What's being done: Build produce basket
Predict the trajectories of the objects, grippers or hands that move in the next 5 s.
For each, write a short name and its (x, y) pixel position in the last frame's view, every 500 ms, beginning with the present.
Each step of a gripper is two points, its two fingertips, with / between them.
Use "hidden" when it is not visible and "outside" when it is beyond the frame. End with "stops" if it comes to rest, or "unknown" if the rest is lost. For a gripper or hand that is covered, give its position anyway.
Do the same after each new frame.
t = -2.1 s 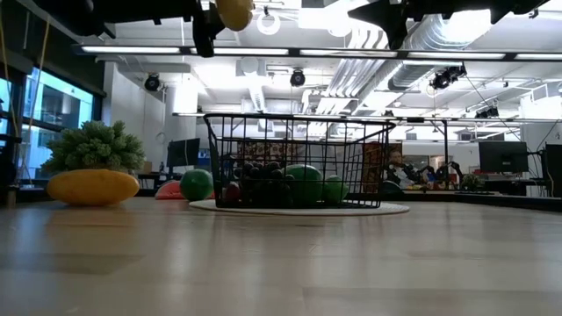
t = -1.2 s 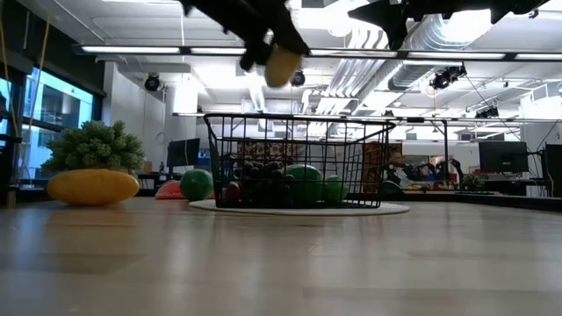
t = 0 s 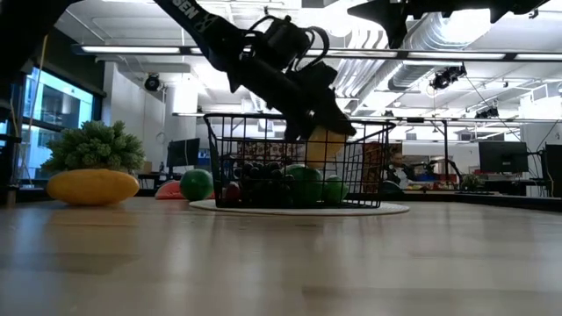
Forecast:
pale yellow mango: (327, 143) (325, 153) (328, 160) (340, 183) stops
robot's left gripper: (340, 142)/(351, 134) (338, 149)/(349, 141) (336, 151)/(350, 141) (338, 144)/(354, 129) (305, 65)/(318, 48) (259, 10)/outside (225, 7)/outside (225, 7)/outside outside (31, 21)/outside outside

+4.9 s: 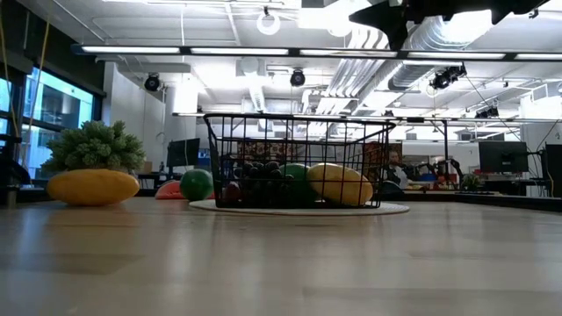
green toy melon: hidden hidden hidden hidden hidden hidden (201, 3) (203, 7) (210, 4) (223, 27) (237, 70)
robot's left gripper: outside outside outside outside (65, 96)/outside outside (230, 21)/outside (231, 26)/outside (231, 26)/outside (271, 41)/(281, 23) (262, 129)/(277, 122)
robot's right gripper: outside/(349, 16) outside/(349, 18) outside/(349, 19) outside/(349, 19) outside/(349, 19) outside/(350, 22) outside/(350, 16) outside/(350, 17) outside/(350, 13) outside outside

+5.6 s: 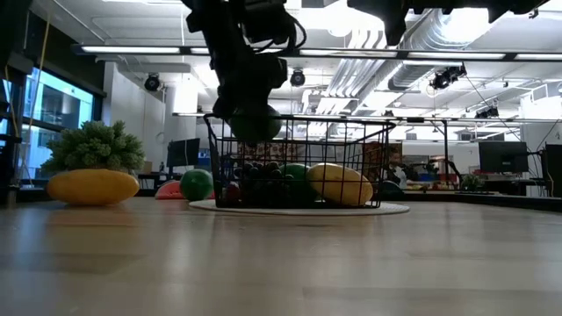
green toy melon: (255, 122) (256, 123) (249, 125) (244, 161) stops
robot's left gripper: (253, 144)/(266, 138) (255, 144)/(264, 138) (248, 146)/(257, 141) (247, 146)/(258, 141) (266, 126)/(279, 114) (295, 20)/outside (247, 23)/outside (247, 32)/outside (248, 18)/outside (248, 21)/outside (246, 29)/outside
robot's right gripper: outside/(349, 1) outside/(349, 5) outside/(349, 6) outside/(349, 6) outside/(349, 6) outside/(349, 6) outside/(349, 4) outside/(348, 1) outside/(348, 1) (450, 67)/(462, 99) outside

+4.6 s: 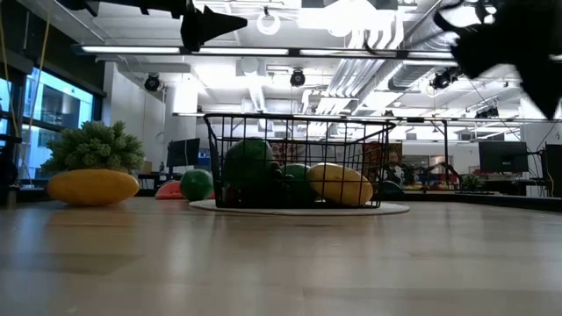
green cucumber: hidden hidden hidden hidden hidden hidden (345, 19) (345, 20) (341, 22) (325, 60) (308, 125)
robot's left gripper: (247, 22)/outside (246, 29)/outside (246, 29)/outside (246, 30)/outside (246, 30)/outside (246, 30)/outside (250, 21)/outside outside outside outside outside
robot's right gripper: (523, 95)/(540, 120) outside outside outside outside outside (396, 3)/(392, 25) outside/(334, 1) outside (314, 16)/(315, 22) (282, 107)/(284, 107)

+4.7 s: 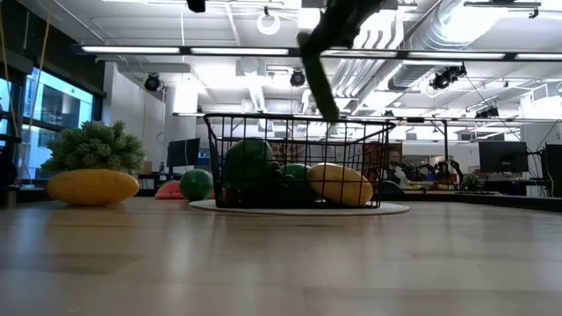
green cucumber: (318, 78) (303, 148) (294, 191) stops
robot's left gripper: outside outside outside outside outside outside outside outside (175, 91)/(187, 73) (111, 160)/(127, 163) (101, 182)/(111, 198)
robot's right gripper: (304, 52)/(306, 55) (286, 129)/(287, 127) (289, 139)/(290, 135) (328, 97)/(328, 103) (357, 6)/(355, 24) outside/(356, 7) outside/(356, 6) outside/(356, 7) outside/(356, 11) stops

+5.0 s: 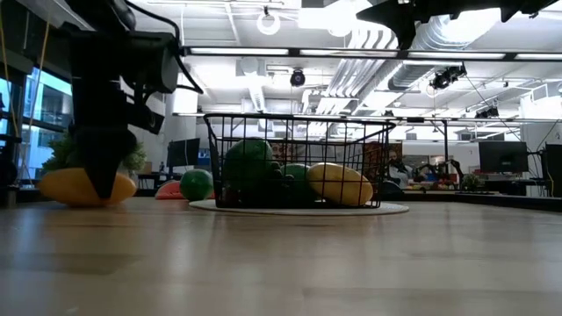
orange-yellow oblong papaya: (87, 187) (83, 187) (131, 125) hidden hidden hidden (266, 24) (259, 80) (253, 137) (252, 148) (251, 156)
robot's left gripper: (101, 182)/(111, 198) (98, 186)/(104, 198) (132, 158)/(135, 157) outside outside outside outside (250, 91)/(262, 87) (255, 136)/(264, 137) (254, 153)/(261, 157) (251, 152)/(259, 158)

